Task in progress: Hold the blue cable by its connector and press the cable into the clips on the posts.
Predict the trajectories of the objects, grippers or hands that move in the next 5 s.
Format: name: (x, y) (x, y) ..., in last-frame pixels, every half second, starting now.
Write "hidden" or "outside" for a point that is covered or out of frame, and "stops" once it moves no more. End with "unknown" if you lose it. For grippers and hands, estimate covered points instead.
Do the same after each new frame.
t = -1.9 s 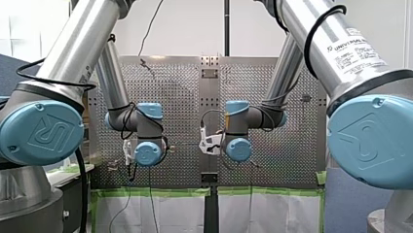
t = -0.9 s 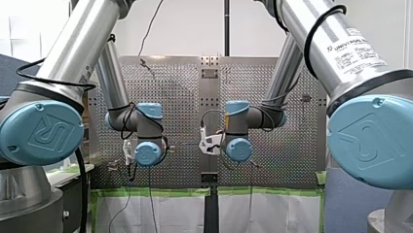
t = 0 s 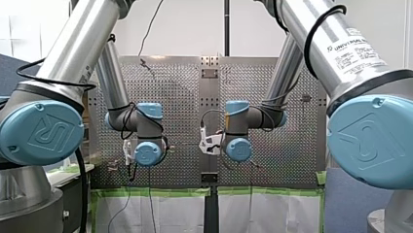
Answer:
blue cable: (152, 183) (152, 183) (152, 183) (152, 183) (152, 183) (152, 183) (152, 183) (153, 183) (153, 182) (154, 180) (157, 174)
robot's left gripper: (162, 142) (162, 142) (162, 142) (162, 142) (162, 142) (162, 142) (163, 142) (164, 143) (168, 150) (166, 145) (165, 125)
robot's right gripper: (220, 138) (220, 138) (220, 138) (220, 138) (220, 138) (220, 138) (220, 138) (219, 141) (220, 163) (221, 157) (220, 132)

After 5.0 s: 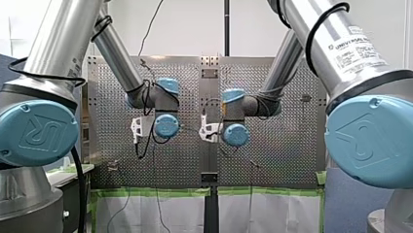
blue cable: (157, 174) (156, 167) (155, 158) (153, 149) (147, 147) (144, 146) (138, 144) stops
robot's left gripper: (165, 125) (162, 114) (161, 96) (152, 79) (146, 74) (141, 67) (131, 66) (127, 61) stops
robot's right gripper: (220, 132) (209, 103) (203, 71) (199, 68) (195, 67) (193, 65) (188, 63) (184, 58) (181, 58) (182, 60) (183, 61)

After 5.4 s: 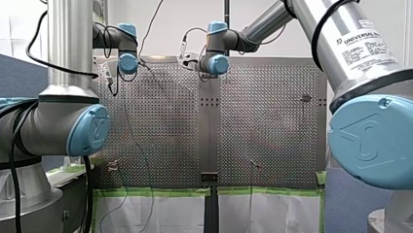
blue cable: (137, 143) (137, 143) (138, 144) (138, 144) (138, 144) (139, 144) (145, 144) (150, 144) stops
robot's left gripper: (130, 67) (129, 68) (131, 67) (132, 67) (129, 71) (128, 74) (129, 77) (129, 76) (133, 59) stops
robot's right gripper: (186, 62) (190, 62) (190, 71) stops

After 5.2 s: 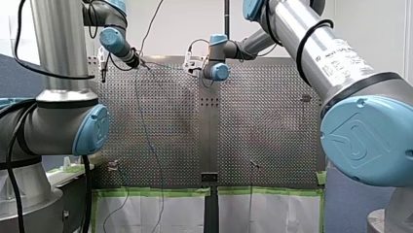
robot's left gripper: (136, 62) (137, 61) (149, 58) (152, 63) (156, 62) (154, 62) (157, 63) (160, 73) (170, 88) (180, 110) (186, 124)
robot's right gripper: (190, 70) (190, 70) (190, 70) (191, 70) (192, 70) (192, 70) (192, 71) (194, 80) (202, 90) (209, 104) (217, 129)

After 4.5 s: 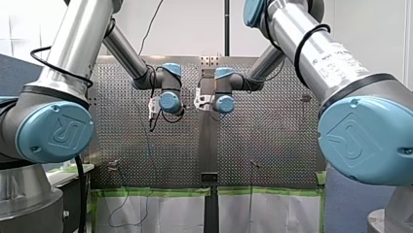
blue cable: (148, 150) (144, 148) (140, 147) (138, 144) (139, 139) (144, 136) (148, 133) (152, 132) (155, 132) (159, 131) (163, 130)
robot's left gripper: (180, 110) (186, 124) (186, 144) (189, 156) (197, 167) (208, 178) (223, 172) (231, 175) (236, 177) (239, 179) (243, 172)
robot's right gripper: (209, 104) (217, 129) (221, 155) (228, 181) (243, 186) (258, 177) (267, 184) (277, 176) (276, 171) (281, 170) (288, 168)

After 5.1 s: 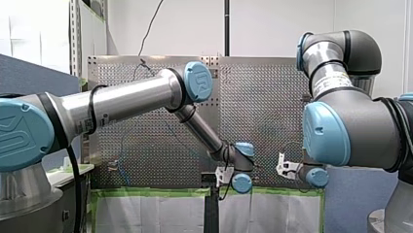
robot's left gripper: (244, 170) (245, 160) (244, 164) (249, 168) (246, 165) (243, 167) (241, 169) (241, 161) (235, 160) (235, 163) (240, 163)
robot's right gripper: (288, 167) (291, 166) (292, 166) (292, 166) (292, 166) (291, 165) (291, 160) (292, 159) (292, 156) stops

